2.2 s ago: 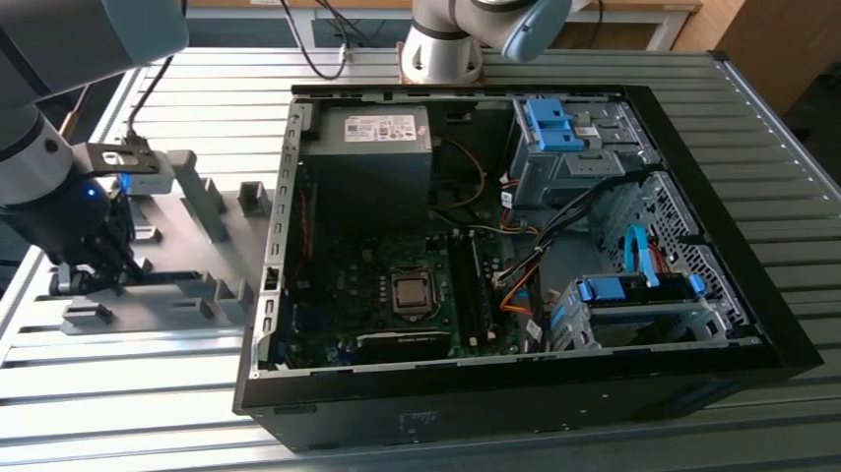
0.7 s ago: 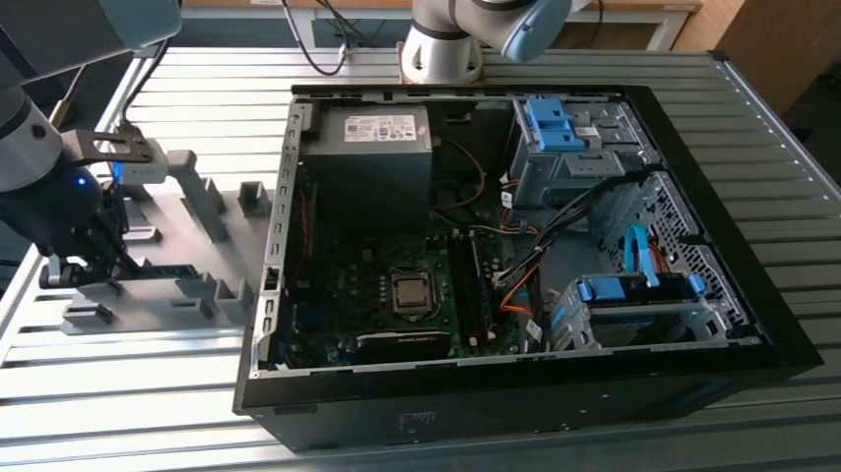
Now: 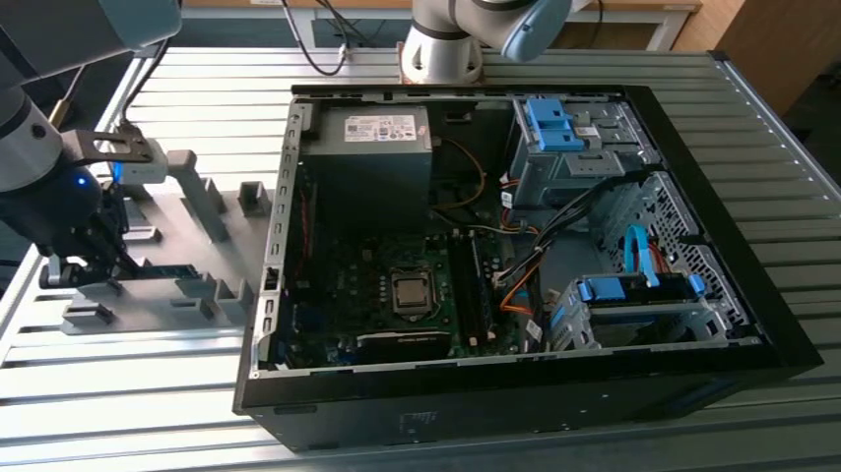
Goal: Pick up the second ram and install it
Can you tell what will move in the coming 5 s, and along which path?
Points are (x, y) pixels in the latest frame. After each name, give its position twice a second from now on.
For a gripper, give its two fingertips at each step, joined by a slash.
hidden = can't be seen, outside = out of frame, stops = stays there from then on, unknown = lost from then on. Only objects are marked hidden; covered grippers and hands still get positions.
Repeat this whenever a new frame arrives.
RAM stick: (133, 273) (130, 271) (127, 268) (125, 265) (122, 262) (120, 260) (118, 258) (115, 255) (113, 253) stops
gripper: (129, 272)/(128, 276) (127, 271)/(126, 274) (125, 268)/(123, 271) (122, 265)/(120, 268) (119, 262)/(118, 265) (117, 260)/(115, 263) (115, 258)/(114, 261) (112, 255)/(111, 258) (110, 253)/(109, 256) stops

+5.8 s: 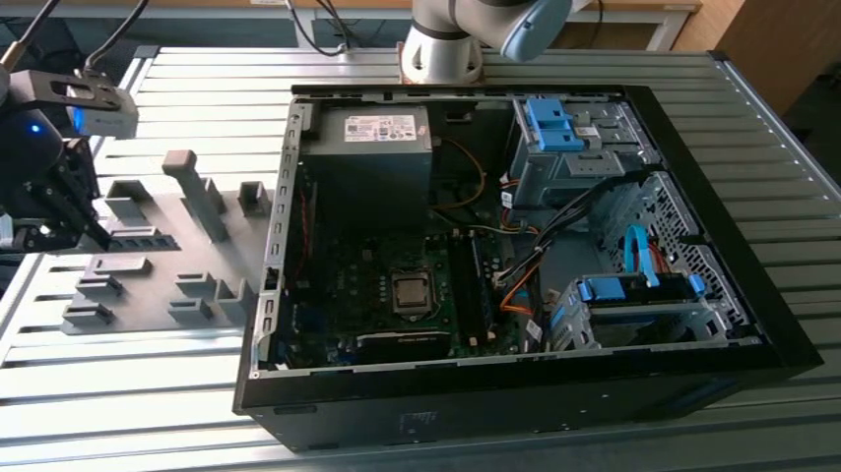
RAM stick: (106, 245) (105, 242) (102, 239) (99, 237) (95, 234) (92, 231) (88, 227) (82, 222) (77, 217) (72, 211) (67, 208)
gripper: (103, 245)/(101, 248) (100, 242)/(99, 246) (98, 240)/(97, 243) (96, 238)/(94, 241) (93, 235)/(91, 238) (90, 231)/(88, 235) (86, 227)/(84, 231) (81, 222)/(79, 226) (77, 218)/(75, 221) (73, 214)/(71, 217) (69, 209)/(67, 213)

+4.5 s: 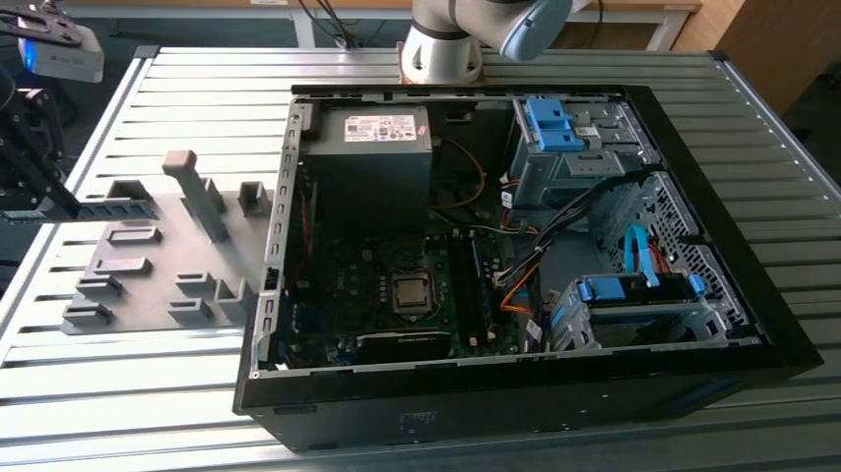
RAM stick: (72, 211) (67, 208) (63, 203) (58, 198) (54, 192) (47, 185) (41, 178) (35, 172) (30, 166) (25, 159) (20, 153)
gripper: (73, 214)/(71, 217) (69, 209)/(67, 213) (64, 204)/(62, 208) (59, 199)/(57, 203) (53, 193)/(51, 197) (48, 187)/(46, 191) (42, 181)/(40, 185) (36, 175)/(33, 179) (29, 168)/(27, 171) (20, 158)/(17, 162) (16, 155)/(14, 158)

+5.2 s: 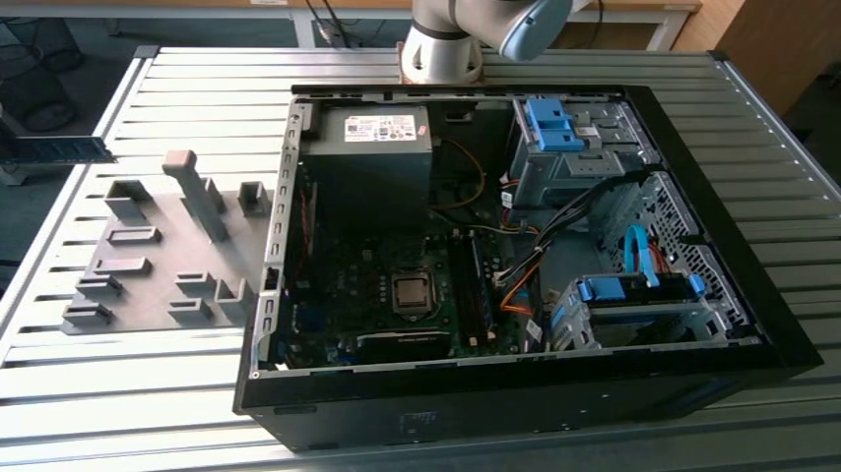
RAM stick: (18, 151) (20, 151) (25, 151) (30, 151) (34, 151) (39, 151) (44, 151) (49, 151) (56, 150) (64, 149) (72, 149)
gripper: (16, 155)/(14, 158) (19, 154)/(16, 158) (24, 154)/(21, 158) (29, 154)/(27, 158) (33, 154)/(31, 158) (37, 154)/(35, 158) (42, 154)/(40, 158) (48, 154)/(46, 158) (55, 154)/(53, 158) (62, 154)/(60, 158) (70, 154)/(68, 158)

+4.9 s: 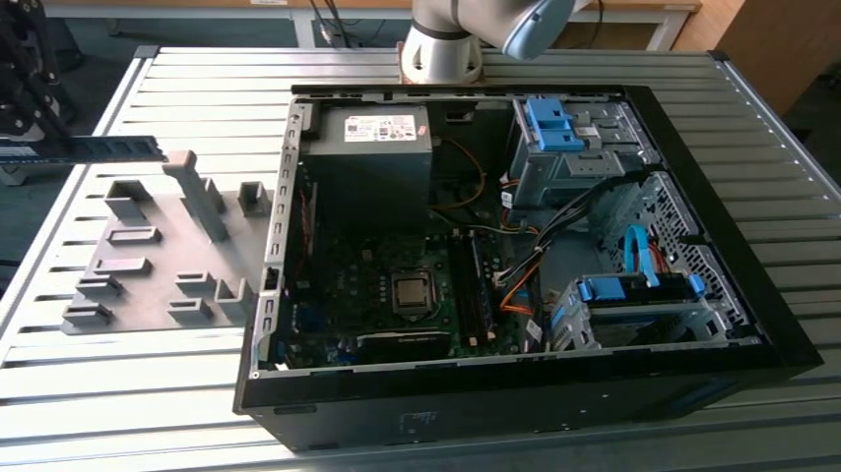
RAM stick: (71, 149) (78, 149) (85, 149) (92, 149) (99, 149) (105, 149) (113, 149) (122, 148) (131, 148) (140, 148) (150, 148)
gripper: (69, 154)/(67, 158) (76, 154)/(75, 158) (84, 154)/(82, 157) (92, 154)/(91, 157) (99, 153)/(97, 157) (105, 153)/(104, 157) (113, 153)/(111, 157) (121, 153)/(119, 157) (130, 153)/(128, 157) (139, 153)/(137, 157) (148, 153)/(146, 157)

